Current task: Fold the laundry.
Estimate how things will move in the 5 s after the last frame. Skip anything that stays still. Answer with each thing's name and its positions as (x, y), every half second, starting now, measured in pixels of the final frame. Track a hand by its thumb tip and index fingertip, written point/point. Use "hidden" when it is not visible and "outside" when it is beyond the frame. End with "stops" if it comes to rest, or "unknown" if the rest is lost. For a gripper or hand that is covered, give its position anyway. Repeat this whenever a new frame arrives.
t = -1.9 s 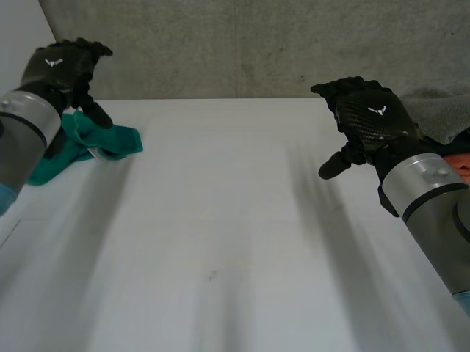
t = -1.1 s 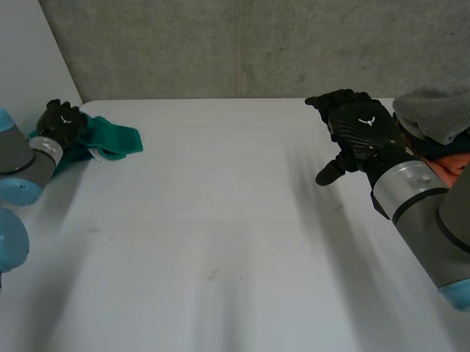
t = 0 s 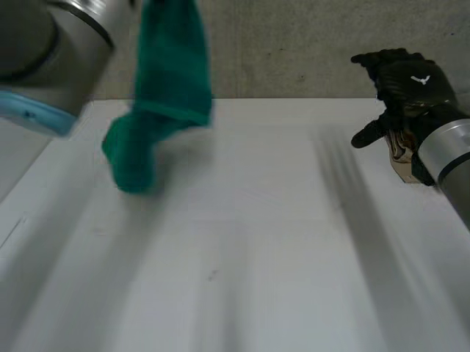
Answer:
green towel: (160, 92) (222, 199) (222, 199) (218, 183) (220, 176) (225, 177) (229, 180) (231, 185) (229, 183) (224, 180) (192, 154)
left black-gloved robot hand: outside (251, 183)/(278, 117) (129, 177)/(156, 117) (153, 164)/(182, 107) (160, 170)/(183, 121) (156, 188)/(168, 151) (133, 191)/(143, 154) (116, 179)/(135, 139) (136, 168)/(154, 143) (132, 141)/(144, 125) (118, 88)/(130, 76)
right black-gloved robot hand: (354, 144)/(352, 59) (352, 165)/(344, 89) (300, 225)/(295, 164) (285, 151)/(273, 118) (281, 142)/(264, 116) (283, 176)/(263, 145) (298, 204)/(278, 159) (320, 226)/(301, 166) (326, 240)/(302, 181) (330, 232)/(306, 172) (311, 216)/(295, 176)

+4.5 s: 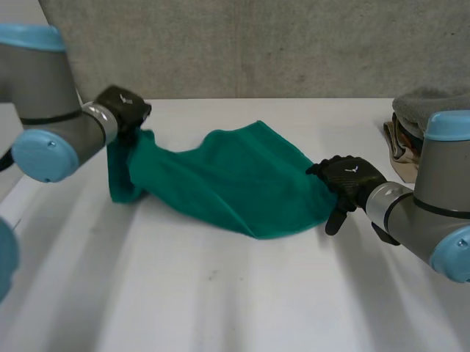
green towel: (224, 180) (192, 154) (160, 128) (191, 142) (235, 114) (237, 63) (244, 137) (248, 181) (250, 204) (253, 226) (245, 199)
left black-gloved robot hand: (132, 141)/(144, 125) (118, 88)/(130, 76) (105, 34)/(117, 27) (98, 71)/(109, 60) (97, 128)/(106, 113) outside (93, 144)/(97, 131) (90, 157)/(97, 143) (87, 178)/(97, 164) (83, 199)/(97, 185) (87, 187)/(97, 174)
right black-gloved robot hand: (330, 232)/(306, 172) (311, 216)/(295, 176) (292, 199)/(284, 180) (312, 155)/(303, 142) (340, 76)/(330, 62) (341, 59)/(333, 39) (344, 175)/(331, 133) (359, 220)/(341, 177) (383, 219)/(360, 188) (407, 219)/(380, 199) (388, 206)/(366, 186)

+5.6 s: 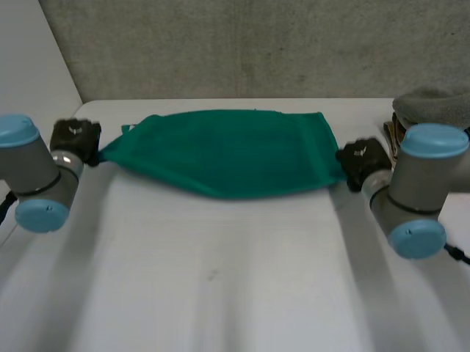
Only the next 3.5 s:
green towel: (231, 152) (214, 172) stops
left black-gloved robot hand: (94, 163)/(98, 150) (78, 186)/(89, 155) (87, 224)/(100, 194) (90, 230)/(104, 199) (88, 217)/(94, 195) (89, 217)/(96, 194) (90, 216)/(99, 194) (90, 221)/(100, 198)
right black-gloved robot hand: (352, 187)/(340, 163) (352, 205)/(333, 175) (357, 208)/(339, 178) (353, 214)/(334, 183) stops

